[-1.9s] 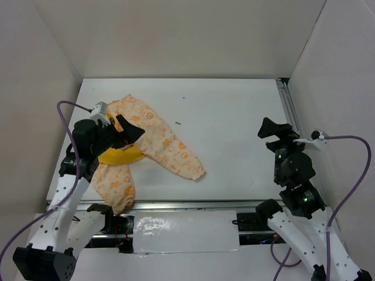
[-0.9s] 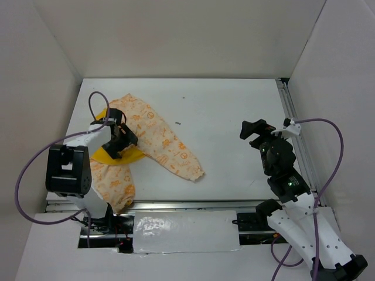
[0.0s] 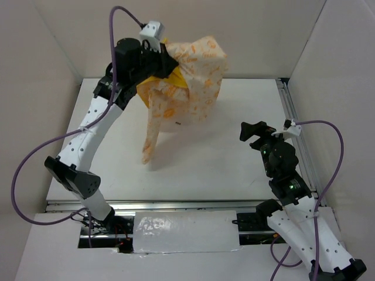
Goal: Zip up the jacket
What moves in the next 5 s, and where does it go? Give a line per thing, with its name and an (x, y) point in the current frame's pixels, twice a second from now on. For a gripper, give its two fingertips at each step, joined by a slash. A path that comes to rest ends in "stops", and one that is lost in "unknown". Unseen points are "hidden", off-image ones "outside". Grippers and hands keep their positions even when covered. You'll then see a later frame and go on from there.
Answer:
orange-patterned jacket with yellow lining: (182, 87) (192, 45) (187, 110) (186, 113) (187, 113) (200, 114) (202, 119) (194, 138) (192, 133) (192, 132) (196, 132)
robot's left gripper: (176, 60)/(176, 60) (183, 28)/(183, 28) (170, 143)/(185, 150) (151, 137)/(168, 132) (168, 124)/(177, 121) (160, 111)/(160, 111) (125, 64)/(125, 64) (156, 94)/(166, 95) (144, 132)/(161, 129) (150, 167)/(160, 165) (155, 132)/(155, 132)
robot's right gripper: (243, 122)/(261, 129) (243, 123)/(260, 130) (240, 123)/(258, 130) (227, 128)/(245, 134) (227, 133)/(234, 135) (257, 109)/(257, 109) (299, 90)/(299, 90) (241, 83)/(243, 84) (229, 113)/(248, 119) (221, 140)/(239, 145) (224, 147)/(241, 154)

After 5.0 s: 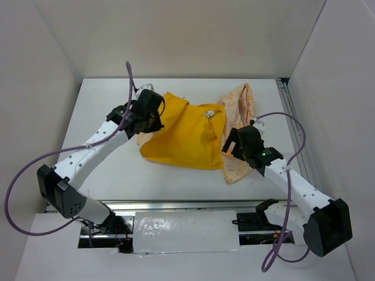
orange-patterned jacket with yellow lining: (196, 132) (195, 133) (195, 133) (195, 133) (195, 132) (197, 126) (199, 119) (198, 124) (191, 129) (189, 132) (196, 133)
robot's left gripper: (159, 126)/(159, 126) (199, 177)/(211, 183) (186, 172)/(204, 178) (147, 163)/(164, 156) (151, 156)/(166, 150) (157, 154)/(157, 154) (155, 108)/(155, 108) (144, 147)/(144, 147) (129, 135)/(129, 135) (130, 132)/(130, 132) (152, 141)/(152, 141)
robot's right gripper: (225, 146)/(242, 154) (235, 143)/(251, 154) (231, 149)/(247, 158) (197, 131)/(215, 131) (166, 111)/(181, 109) (181, 111)/(181, 111) (199, 76)/(199, 76) (222, 100)/(222, 100) (216, 122)/(231, 127) (208, 148)/(223, 152) (225, 137)/(225, 137)

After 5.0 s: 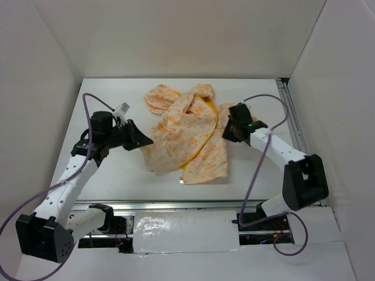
orange-patterned jacket with yellow lining: (196, 132) (205, 141) (206, 144) (206, 139) (205, 124) stops
robot's left gripper: (152, 141)/(152, 141) (156, 164)/(163, 159) (164, 160)/(181, 157) (185, 154)/(201, 153) (183, 125)/(197, 122) (170, 147)/(186, 148) (163, 161)/(179, 161) (163, 160)/(179, 161) (165, 157)/(180, 161) (165, 163)/(178, 170) (168, 163)/(180, 171)
robot's right gripper: (226, 137)/(226, 137) (242, 131)/(247, 134) (229, 144)/(247, 152) (223, 157)/(240, 165) (219, 134)/(235, 141) (213, 151)/(230, 153) (212, 161)/(227, 161) (215, 161)/(215, 161) (216, 155)/(216, 155) (218, 153)/(218, 153) (219, 153)/(219, 153)

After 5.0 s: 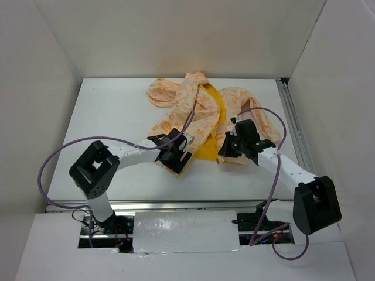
robot's left gripper: (168, 163)/(181, 172) (174, 170)/(178, 172) (182, 178)/(182, 178) (196, 157)/(196, 157) (195, 147)/(195, 147) (196, 154)/(196, 154) (201, 148)/(201, 148) (201, 146)/(201, 146) stops
robot's right gripper: (219, 153)/(219, 153) (220, 153)/(220, 153) (220, 154)/(220, 154) (214, 147)/(214, 147) (210, 146)/(210, 146) (213, 148)/(213, 148) (213, 151)/(213, 151) (213, 149)/(213, 149) (214, 147)/(214, 147) stops

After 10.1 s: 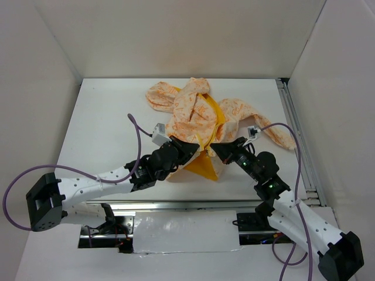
orange-patterned jacket with yellow lining: (209, 125) (209, 125) (209, 126) (209, 127) (211, 128) (211, 129) (210, 131) (210, 131) stops
robot's left gripper: (198, 145)/(198, 145) (198, 145)/(198, 145) (201, 146)/(201, 146) (201, 150)/(201, 150) (203, 153)/(203, 153) (202, 158)/(202, 158) (200, 163)/(200, 163) (201, 162)/(201, 162) (204, 157)/(204, 157) stops
robot's right gripper: (211, 143)/(211, 143) (211, 144)/(211, 144) (210, 143)/(210, 143) (211, 143)/(211, 143) (213, 143)/(213, 143) (212, 145)/(212, 145) (210, 151)/(210, 151) (206, 160)/(206, 160) (205, 163)/(209, 162) (206, 162)/(207, 161) (208, 162)/(208, 162)

